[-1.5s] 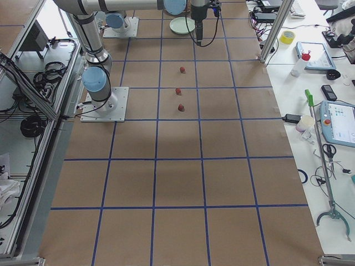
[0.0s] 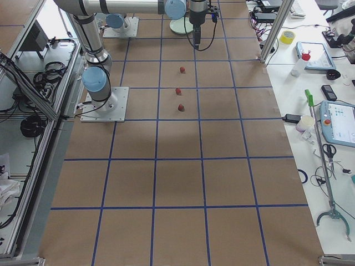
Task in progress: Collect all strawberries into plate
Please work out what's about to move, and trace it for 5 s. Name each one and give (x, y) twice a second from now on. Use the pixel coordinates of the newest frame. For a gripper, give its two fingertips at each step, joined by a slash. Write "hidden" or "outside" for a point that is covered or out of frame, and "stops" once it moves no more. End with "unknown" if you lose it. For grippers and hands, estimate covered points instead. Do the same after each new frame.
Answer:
red strawberry: (183, 70) (183, 70) (183, 70) (183, 70) (183, 70) (183, 70) (183, 70) (182, 70) (180, 65) (178, 59) (176, 55)
robot's right gripper: (194, 40)/(195, 50) (185, 52)/(186, 62) (181, 60)/(182, 70) (182, 61)/(182, 71) (185, 59)/(184, 69) (184, 65)/(184, 74) (184, 67)/(183, 75) (181, 68)/(181, 72) (180, 48)/(180, 52) (177, 41)/(177, 49) (185, 47)/(186, 57)

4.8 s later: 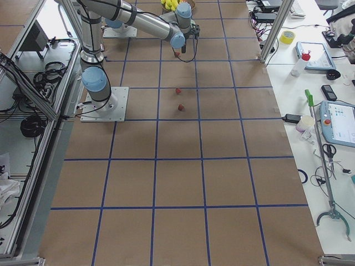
red strawberry: (178, 91) (178, 91) (178, 91) (178, 91) (180, 90) (181, 86) (180, 60) (182, 56) (183, 53) hidden hidden
robot's right gripper: (182, 41)/(182, 52) (188, 59)/(188, 70) (181, 81)/(179, 91) (178, 85)/(176, 95) (177, 87)/(176, 92) (181, 84)/(180, 87) (179, 59)/(178, 62) (180, 45)/(179, 48) (179, 43)/(178, 50) (186, 50)/(184, 59) (188, 77)/(187, 85)

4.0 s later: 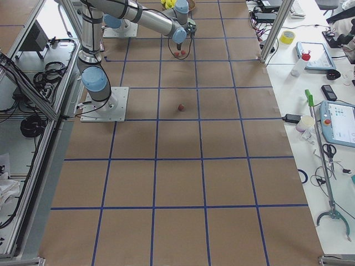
red strawberry: (181, 108) (181, 108) (181, 108) (181, 108) (181, 108) (181, 108) (181, 102) (181, 81) (180, 60) hidden hidden
robot's right gripper: (179, 43)/(178, 50) (185, 50)/(184, 59) (188, 75)/(187, 84) (182, 96)/(180, 105) (184, 100)/(182, 108) (182, 103)/(180, 110) (180, 105)/(179, 110) (184, 93)/(183, 96) (181, 59)/(179, 62) (177, 44)/(176, 48) (178, 43)/(176, 49)

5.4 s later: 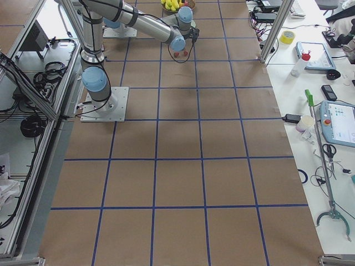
robot's left gripper: outside/(182, 3) outside/(182, 4) (184, 2)/(185, 9) (186, 17)/(189, 24) (183, 28)/(188, 34) (182, 35)/(187, 42) (180, 39)/(185, 46) (179, 42)/(184, 48) (179, 45)/(182, 49) (180, 44)/(182, 46) (180, 35)/(182, 38)
robot's right gripper: (181, 40)/(179, 49) (184, 40)/(181, 48) (186, 23)/(184, 31) (190, 29)/(189, 37) (193, 36)/(192, 44) (192, 34)/(191, 44) (194, 31)/(194, 41) (201, 30)/(201, 40) (204, 27)/(204, 38) (204, 30)/(204, 40) (205, 30)/(205, 41)

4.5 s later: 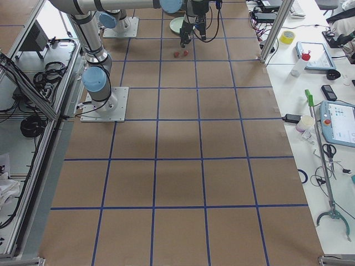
red strawberry: (183, 45) hidden hidden hidden hidden hidden (175, 24) stops
robot's left gripper: (180, 43)/(182, 46) (180, 35)/(182, 38) (179, 28)/(179, 31) (178, 23)/(178, 26) (177, 22)/(176, 25) (176, 20)/(175, 25) (179, 17)/(180, 25) (180, 26)/(185, 34) (182, 36)/(191, 41) (182, 45)/(192, 50) (181, 49)/(190, 53)
robot's right gripper: (204, 30)/(204, 41) (205, 30)/(205, 41) (197, 37)/(197, 48) (199, 25)/(200, 37) (192, 28)/(193, 39) (191, 31)/(191, 42) stops

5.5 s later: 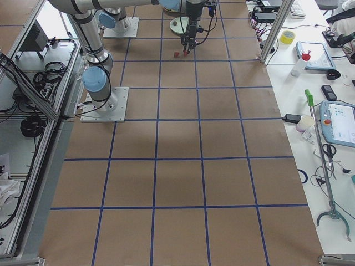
red strawberry: (186, 53) (186, 45) (185, 37) hidden hidden (179, 25) (179, 25) (179, 25) hidden hidden hidden
robot's left gripper: (183, 51)/(187, 53) (184, 46)/(188, 48) (183, 34)/(185, 37) (183, 24)/(183, 27) (179, 17)/(179, 20) (177, 18)/(177, 21) (178, 15)/(178, 22) (175, 22)/(179, 30) (173, 32)/(181, 39) (175, 40)/(184, 46) (174, 46)/(183, 52)

